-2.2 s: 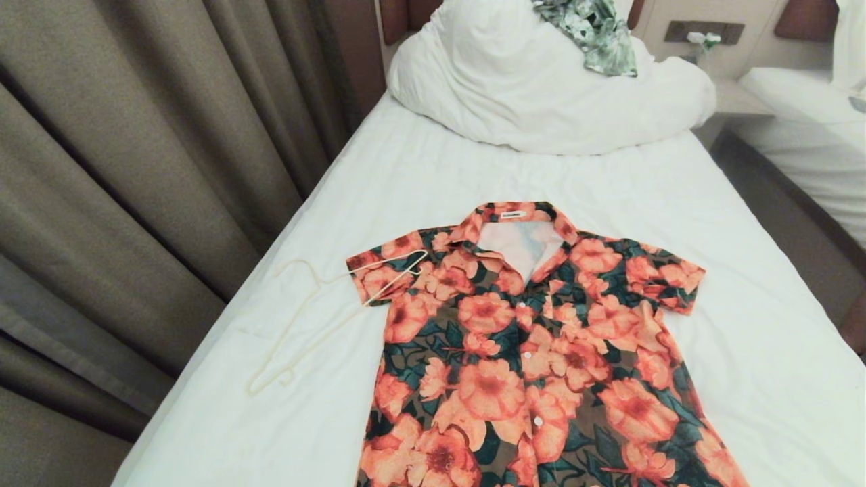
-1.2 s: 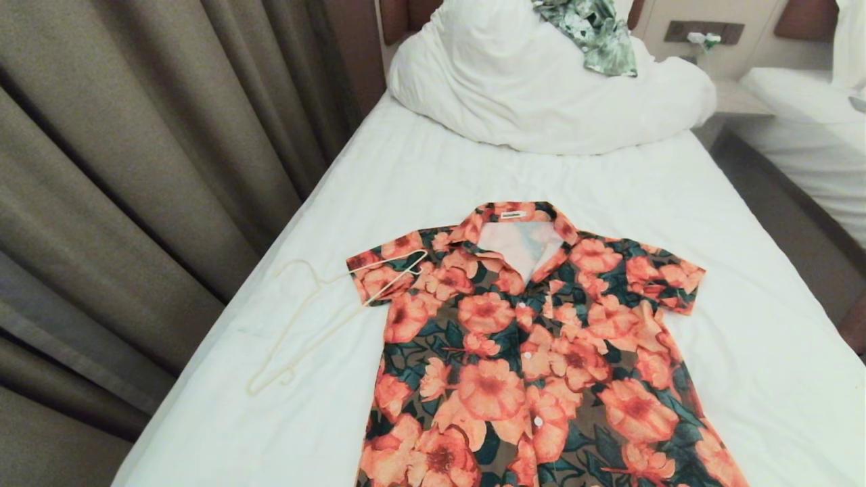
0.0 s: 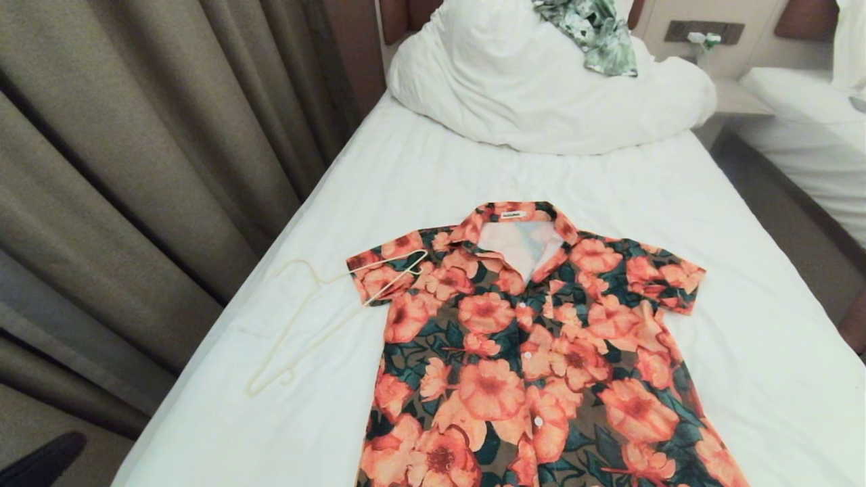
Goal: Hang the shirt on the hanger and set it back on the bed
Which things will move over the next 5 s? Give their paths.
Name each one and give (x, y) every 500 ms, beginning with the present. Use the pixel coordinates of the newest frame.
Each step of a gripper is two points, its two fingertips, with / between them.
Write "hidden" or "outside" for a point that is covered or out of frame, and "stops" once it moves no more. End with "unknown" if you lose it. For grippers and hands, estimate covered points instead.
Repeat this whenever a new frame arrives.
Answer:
robot's left gripper: (79, 436)/(80, 437) (171, 347)/(172, 347) (211, 331)/(211, 331) (254, 335)/(255, 335) (274, 330)/(275, 330) (270, 331)/(280, 330) (279, 337)/(293, 335) (299, 342)/(317, 343) (312, 339)/(330, 341) (313, 341)/(325, 342) (314, 341)/(314, 341)

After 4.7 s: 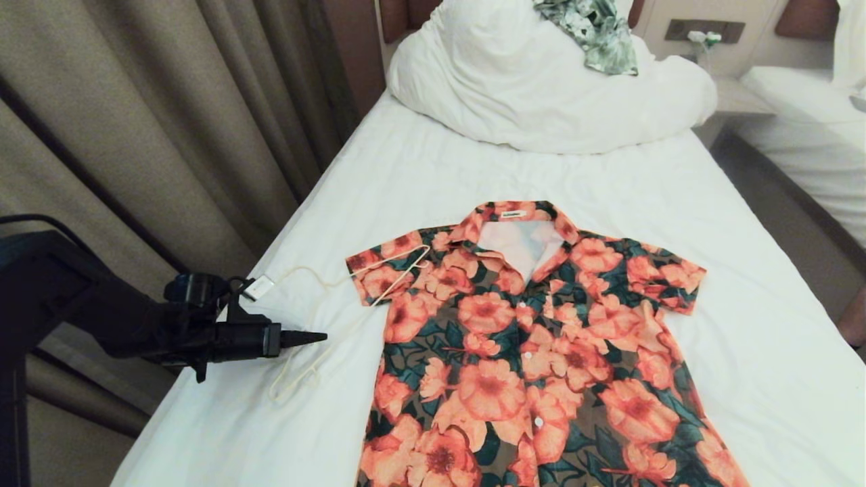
cream wire hanger: (341, 313) (335, 303) (328, 294) (323, 281) (338, 212) (373, 215) (403, 220) (418, 222) (413, 206) (410, 208) (408, 213)
robot's left gripper: (313, 340)/(322, 341) (310, 338)/(310, 338) (288, 331)/(289, 331) (262, 306)/(263, 307) (271, 248)/(271, 248) (288, 243)/(288, 244) (323, 261)/(324, 262) (328, 262)/(328, 262) (316, 252)/(316, 252) (317, 251)/(317, 252) (323, 249)/(324, 250)
robot's right gripper: outside outside outside outside outside outside outside outside outside (780, 276)/(781, 276) (629, 232)/(630, 232)

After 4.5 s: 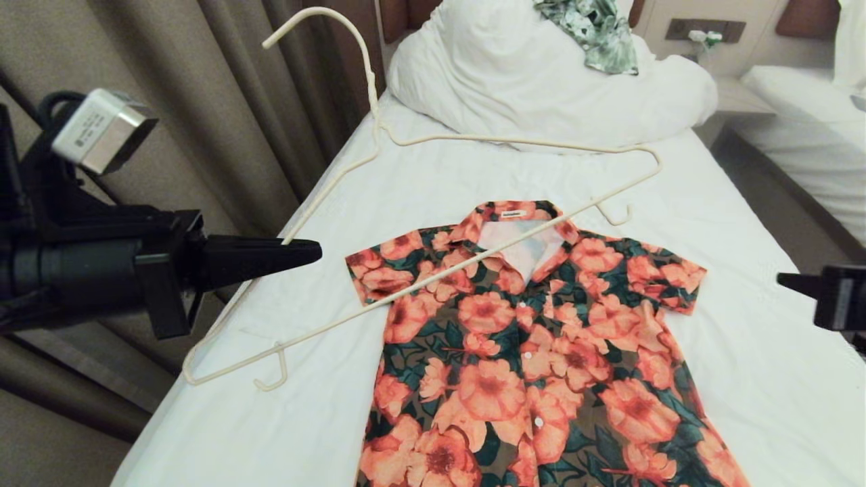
cream wire hanger: (410, 208) (407, 213) (405, 217) (403, 221) (403, 222) (410, 227) (414, 230) (413, 227) (387, 216) (376, 228) (413, 254)
robot's left gripper: (318, 252)/(318, 252) (323, 249)/(324, 250) (322, 248)/(322, 249) (322, 250)/(323, 251) (323, 251)/(324, 252) (328, 257)/(328, 258) (332, 261)/(332, 262) (339, 258)/(340, 258) (322, 242)/(323, 243) (316, 246)/(317, 247) (365, 277)/(366, 278)
robot's right gripper: (767, 271)/(768, 271) (624, 231)/(624, 231) (583, 254)/(584, 254) (557, 245)/(581, 247) (539, 234)/(577, 235) (531, 231)/(569, 228) (548, 233)/(550, 232) (558, 222)/(559, 222) (581, 210)/(583, 210) (607, 191)/(609, 191) (603, 177)/(605, 177)

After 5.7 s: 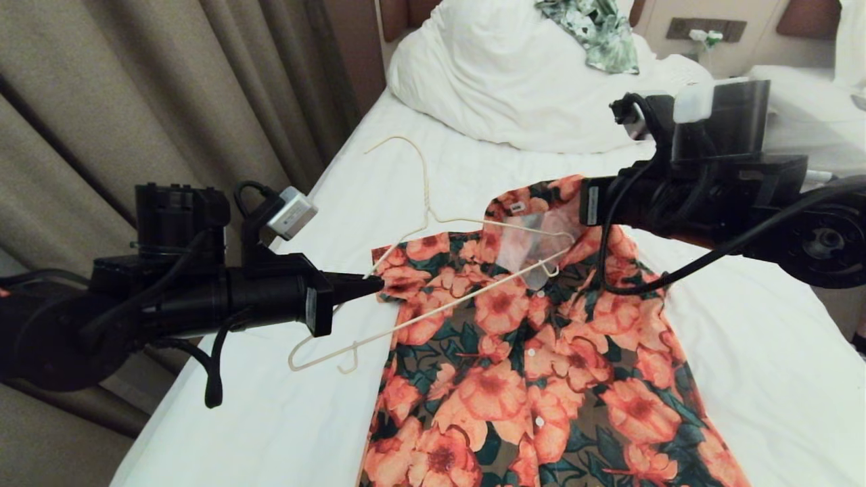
cream wire hanger: (432, 266) (440, 265) (451, 264) (464, 264) (478, 258) (491, 242) (504, 227) (519, 222) (534, 221) (552, 232) (575, 265)
orange floral shirt: (545, 349) (545, 349) (547, 348) (552, 347) (556, 345) (558, 342) (560, 339) (561, 339) (562, 340) (563, 348) (562, 368)
robot's left gripper: (379, 284)/(379, 285) (369, 273)/(370, 274) (402, 286)/(403, 287) (413, 272)/(414, 272) (398, 281)/(399, 282) (423, 288)/(424, 289) (446, 256)/(447, 257) (455, 245)/(456, 246) (468, 239)/(470, 239) (495, 248)/(496, 249) (524, 276)/(526, 277)
robot's right gripper: (576, 185)/(578, 184) (574, 187)/(576, 187) (554, 188)/(556, 188) (556, 191)/(559, 191) (577, 169)/(579, 169) (558, 173)/(560, 172) (562, 164)/(565, 163) (562, 172)/(564, 171) (545, 208)/(548, 206) (545, 204)/(548, 203) (517, 219)/(573, 190)

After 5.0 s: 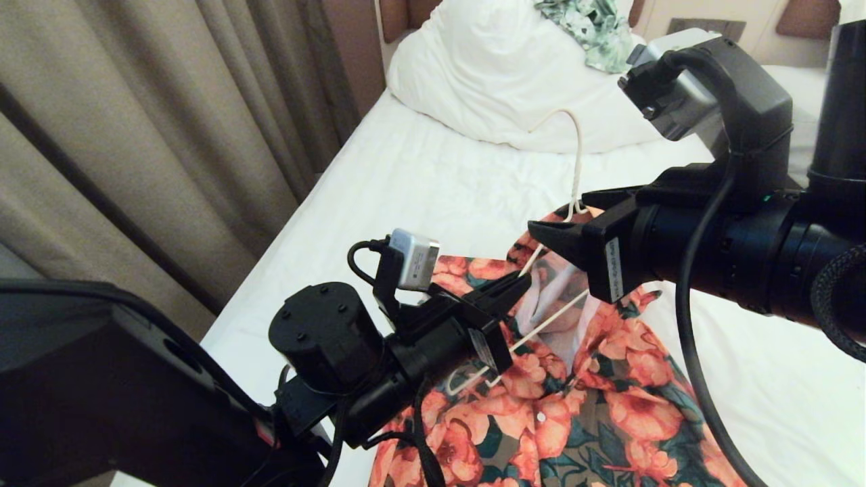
cream wire hanger: (575, 265) (574, 274) (572, 283) (571, 290) (569, 288) (568, 287) (568, 283) (568, 274) (582, 246) (614, 190) (632, 147)
orange floral shirt: (562, 368) (560, 370) (559, 373) (558, 375) (558, 374) (558, 373) (558, 372) (558, 368) (563, 354) (576, 328) (599, 305)
robot's left gripper: (524, 276)/(526, 277) (531, 297)/(532, 297) (528, 299)/(529, 299) (528, 299)/(529, 299) (527, 295)/(529, 296) (527, 295)/(528, 295) (527, 294)/(528, 295) (527, 292)/(528, 292) (529, 255)/(531, 255) (572, 211)/(574, 211) (600, 158)/(602, 158)
robot's right gripper: (517, 219)/(573, 190) (522, 237)/(597, 197) (593, 283)/(670, 244) (627, 292)/(707, 260) (605, 284)/(679, 260) (599, 272)/(658, 257) (628, 259)/(629, 259) (629, 237)/(630, 237) (621, 194)/(623, 193) (635, 109)/(637, 108) (672, 63)/(674, 63)

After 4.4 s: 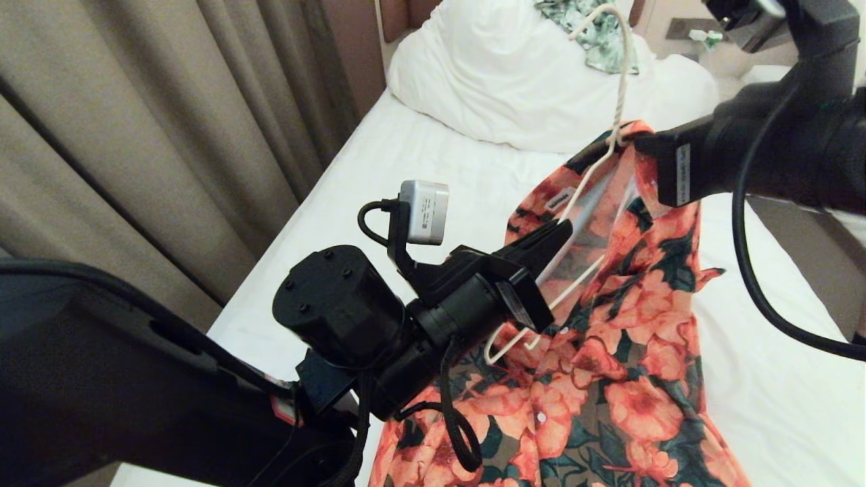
cream wire hanger: (610, 199) (628, 155) (646, 112) (636, 86) (606, 68) (629, 80) (715, 130) (801, 179) (832, 308) (846, 426) (846, 426)
orange floral shirt: (571, 333) (594, 310) (617, 287) (615, 273) (595, 265) (605, 266) (650, 277) (695, 289) (704, 338) (704, 385) (705, 384)
robot's left gripper: (563, 226)/(564, 226) (598, 168)/(600, 168) (608, 130)/(610, 130) (604, 97)/(607, 96) (570, 59)/(573, 59) (576, 50)/(579, 49) (669, 83)/(674, 82) (735, 174)/(741, 174) (835, 319)/(843, 321) (852, 391)/(858, 394) (853, 388)/(860, 391)
robot's right gripper: (628, 132)/(630, 131) (668, 69)/(670, 68) (680, 48)/(682, 48) (704, 25)/(755, 11) (713, 142)/(783, 109) outside outside outside outside outside outside

